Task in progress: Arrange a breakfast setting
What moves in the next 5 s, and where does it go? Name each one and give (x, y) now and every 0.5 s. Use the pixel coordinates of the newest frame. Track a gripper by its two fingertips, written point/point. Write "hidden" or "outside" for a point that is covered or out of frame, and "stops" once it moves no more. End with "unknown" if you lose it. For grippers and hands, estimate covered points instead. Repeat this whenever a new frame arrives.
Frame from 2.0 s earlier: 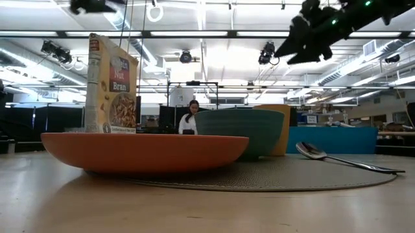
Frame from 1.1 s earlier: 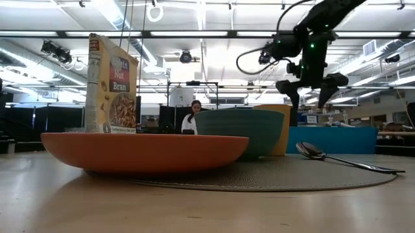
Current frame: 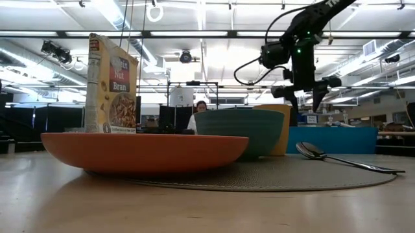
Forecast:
robot's right gripper: (299, 115)/(315, 112) (299, 114)/(323, 109) (289, 105)/(311, 102) (298, 108)/(323, 103) (298, 129)/(323, 121) (304, 130)/(328, 124) (305, 147)/(328, 141) (302, 145)/(326, 138) (307, 138)/(330, 132) (310, 140)/(332, 135) (312, 140)/(332, 135)

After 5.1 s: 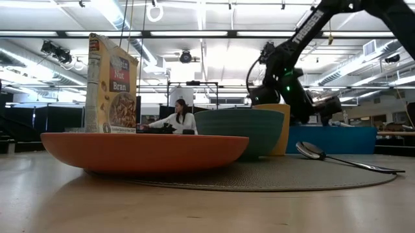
red apple: hidden hidden hidden hidden hidden (261, 89) (174, 81) (150, 62) (146, 52) (143, 46) (145, 56)
robot's left gripper: outside outside outside outside outside outside outside (124, 26)/(114, 14) (129, 19)/(119, 4) (142, 24)/(134, 11) (150, 27)/(148, 23)
robot's right gripper: (309, 138)/(329, 133) (279, 139)/(300, 135) (274, 139)/(301, 135) (269, 145)/(296, 144) (273, 138)/(294, 136) (249, 91)/(269, 90) (161, 66)/(181, 74) (129, 41)/(151, 54) (126, 28)/(147, 41) (123, 20)/(143, 34) (125, 32)/(146, 44)

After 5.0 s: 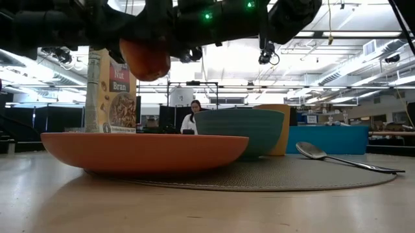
red apple: (145, 56) (143, 60) (156, 87) (169, 113) (177, 126) (175, 131) stops
robot's left gripper: (150, 27)/(148, 23) (148, 28)/(147, 28) (152, 63)/(151, 62) (177, 88)/(177, 88) (186, 106)/(186, 105) (186, 109)/(187, 109) (185, 110)/(187, 109) (184, 106)/(186, 104) (181, 73)/(181, 68) (177, 60)/(175, 56) (177, 61)/(175, 57)
robot's right gripper: (125, 32)/(146, 44) (125, 30)/(150, 45) outside/(171, 11) outside outside outside outside outside outside outside outside

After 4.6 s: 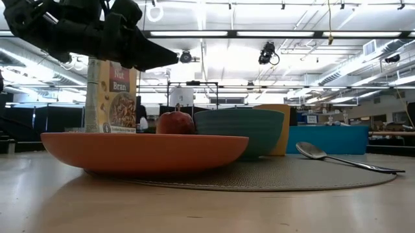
slice of bread: hidden hidden hidden hidden hidden hidden hidden hidden (385, 7) (158, 91) hidden
robot's left gripper: (177, 59)/(175, 56) (176, 61)/(174, 58) (174, 57)/(170, 53) (174, 57)/(170, 53) (174, 57)/(170, 53) (174, 57)/(170, 53) (174, 56)/(170, 52) (174, 56)/(170, 52) (162, 26)/(155, 19) (110, 6)/outside outside
robot's right gripper: outside outside outside outside outside outside outside outside outside (198, 71)/(202, 74) (163, 105)/(172, 112)

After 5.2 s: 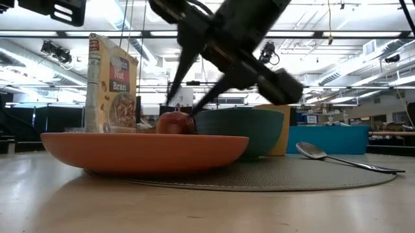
robot's left gripper: outside outside (143, 16)/(129, 1) (167, 33)/(161, 22) (175, 47)/(174, 39) (173, 46)/(173, 39) (163, 39)/(163, 32) (157, 43)/(156, 37) (138, 50)/(136, 47) (116, 48)/(116, 47) (111, 52)/(110, 52)
robot's right gripper: (165, 98)/(181, 111) outside/(226, 15) (150, 28)/(151, 30) (221, 21)/(221, 21) outside (308, 27)/(307, 29) (332, 20)/(331, 21) (325, 49)/(324, 50) (324, 61)/(323, 62) stops

